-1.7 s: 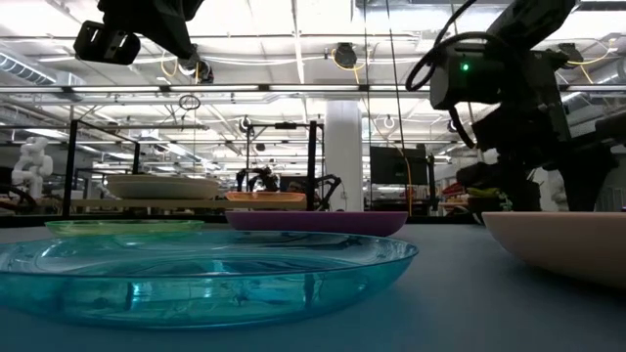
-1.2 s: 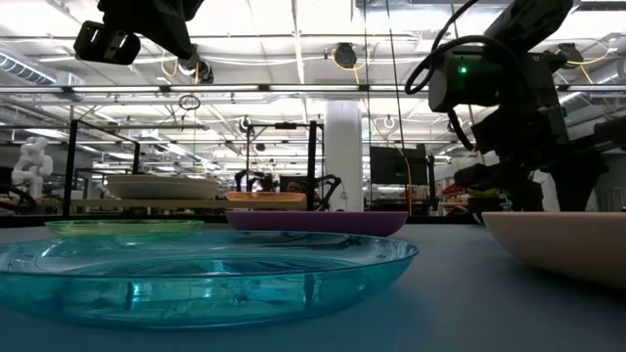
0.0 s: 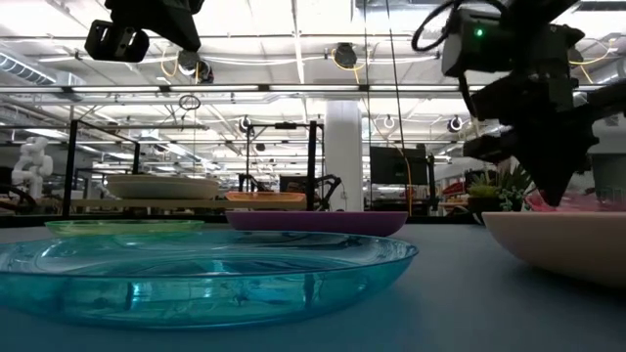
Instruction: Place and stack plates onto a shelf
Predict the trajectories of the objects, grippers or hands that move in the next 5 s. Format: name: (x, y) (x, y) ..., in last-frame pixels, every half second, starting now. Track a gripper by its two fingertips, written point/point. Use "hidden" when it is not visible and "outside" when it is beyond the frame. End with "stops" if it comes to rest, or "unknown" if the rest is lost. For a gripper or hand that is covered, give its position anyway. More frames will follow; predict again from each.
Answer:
translucent pink plate: (585, 208) (551, 178) (516, 148) (482, 118) (428, 63) (382, 17) (369, 8) (355, 8) (346, 6) (345, 10) (344, 13)
robot's left gripper: (194, 51)/(196, 48) (196, 52)/(198, 49) (204, 56)/(206, 53) (241, 41)/(243, 38) (274, 20)/(284, 1) (282, 8)/outside (294, 10)/outside (303, 7)/outside outside (302, 14)/(310, 1) (298, 17)/(306, 5)
robot's right gripper: (550, 203)/(550, 203) (525, 165)/(525, 165) (513, 134)/(513, 134) (486, 105)/(486, 105) (444, 64)/(444, 64) (415, 33)/(415, 33) (405, 27)/(405, 27) (387, 28)/(387, 28) (377, 25)/(377, 25) stops

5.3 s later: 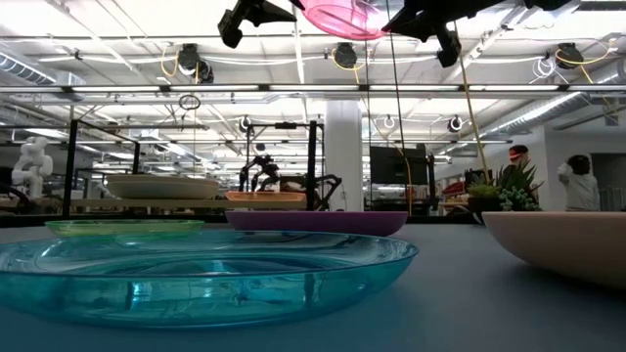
translucent pink plate: (344, 17) (344, 19) (344, 19) (344, 23) (343, 25) (343, 25) (339, 26) (324, 48) (293, 70) (259, 92) (225, 113)
robot's left gripper: (296, 18)/(303, 8) (298, 21)/(302, 15) (294, 25)/(303, 13) (295, 31)/(304, 19) (301, 34)/(306, 26) (304, 31)/(304, 30) (303, 33)/(303, 32) (289, 58)/(289, 58) (258, 76)/(258, 76) (204, 90)/(205, 89) (193, 104)/(194, 104)
robot's right gripper: (383, 29)/(383, 29) (383, 29)/(383, 29) (383, 29)/(383, 30) (383, 31)/(383, 31) (383, 33)/(383, 33) (383, 31)/(383, 31) (380, 25)/(389, 42) outside/(388, 20) outside outside/(412, 6) outside/(411, 22)

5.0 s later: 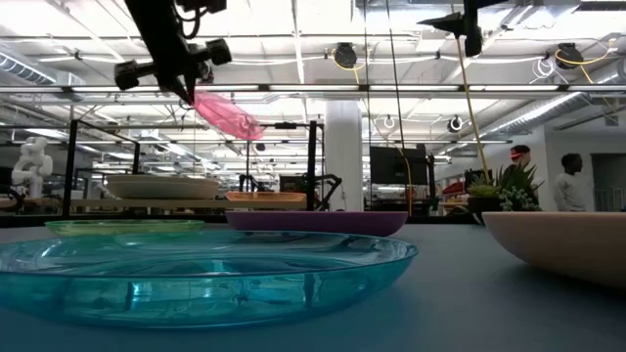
translucent pink plate: (225, 113) (242, 132) (258, 151) (262, 164) (262, 168) (264, 167) (272, 172) (267, 181) (268, 191) (269, 197) (269, 197)
robot's left gripper: (193, 104)/(194, 104) (225, 123)/(225, 123) (235, 146)/(235, 146) (231, 148)/(232, 148) (228, 154)/(230, 154) (230, 153)/(232, 153) (238, 161)/(239, 161) (232, 166)/(240, 163) (221, 159)/(232, 157) (234, 119)/(246, 111) (239, 84)/(249, 73)
robot's right gripper: outside/(411, 22) outside/(407, 9) outside/(407, 7) outside/(407, 7) outside/(407, 9) outside/(407, 10) outside/(407, 11) outside/(407, 11) (404, 41)/(415, 67) (365, 108)/(373, 120) (346, 159)/(346, 159)

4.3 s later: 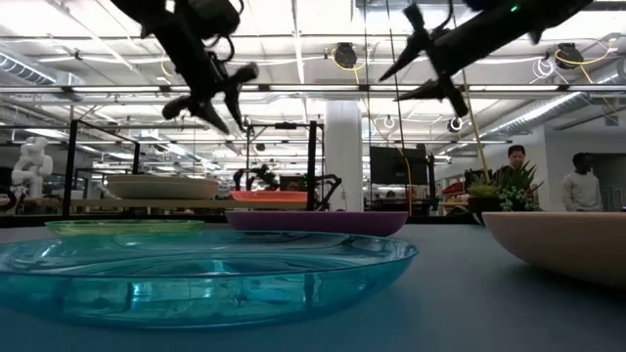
translucent pink plate: (269, 197) (269, 197) (269, 197) (269, 197) (269, 197) (274, 197) stops
translucent orange plate: (269, 198) (269, 198) (269, 198) (269, 198) (269, 198) (274, 198) stops
robot's left gripper: (230, 134)/(243, 128) (238, 96)/(249, 86) (237, 79)/(247, 66) (211, 91)/(221, 80) (203, 108)/(213, 96) (199, 104)/(209, 92) stops
robot's right gripper: (379, 81)/(390, 100) (349, 139)/(352, 144) (339, 174)/(339, 174) (329, 185)/(329, 185) (312, 191)/(312, 191) (314, 191)/(314, 191) (316, 190)/(316, 190) (333, 195)/(333, 195) (321, 193)/(321, 193) (312, 196)/(312, 196) (312, 181)/(312, 181)

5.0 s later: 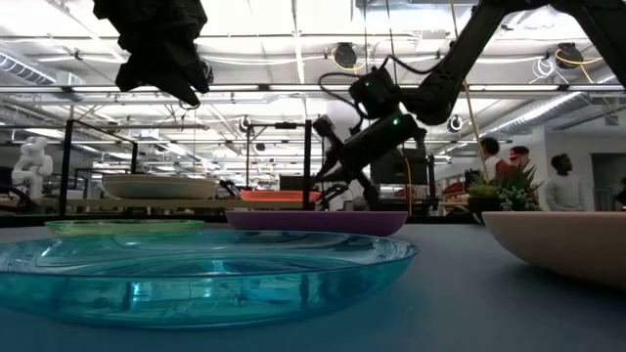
translucent pink plate: (279, 197) (278, 197) (278, 197) (278, 197) (272, 197) (266, 197) stops
translucent orange plate: (279, 198) (278, 198) (278, 198) (278, 198) (272, 198) (266, 198) stops
robot's left gripper: (197, 105)/(206, 93) (197, 103)/(205, 91) (197, 103)/(206, 91) (198, 103)/(207, 91) (197, 102)/(206, 90) (197, 102)/(206, 90) (198, 102)/(206, 91) (173, 115)/(180, 105) (154, 122)/(162, 109) (188, 113)/(205, 95) (193, 158)/(219, 143)
robot's right gripper: (312, 181)/(312, 181) (329, 193)/(329, 193) (320, 191)/(320, 191) (317, 183)/(317, 183) (318, 195)/(319, 195) (315, 195)/(315, 195) (311, 194)/(311, 194) (326, 173)/(326, 173) (394, 123)/(394, 123) (432, 68)/(432, 68) (464, 46)/(464, 46)

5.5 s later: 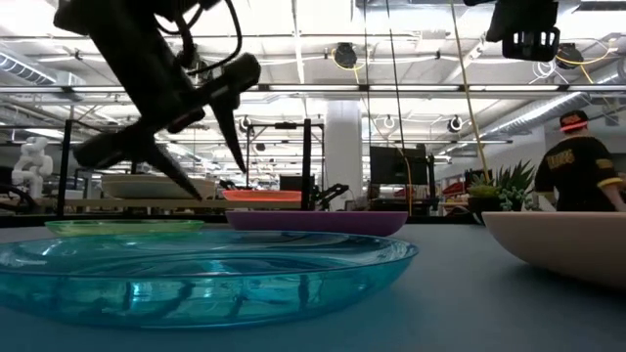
purple plate: (316, 223) (316, 223) (311, 223) (322, 171) (314, 93) (286, 20) (275, 13) (271, 30) (241, 68) (208, 107) (180, 138)
robot's left gripper: (202, 199)/(244, 173) (200, 235)/(242, 211) (212, 235)/(226, 228) (245, 211)/(247, 209) (250, 115)/(251, 113) (244, 45)/(245, 43) (228, 44)/(229, 43) (226, 53)/(227, 52) (190, 89)/(191, 88) (159, 116)/(160, 116) (126, 132)/(127, 131)

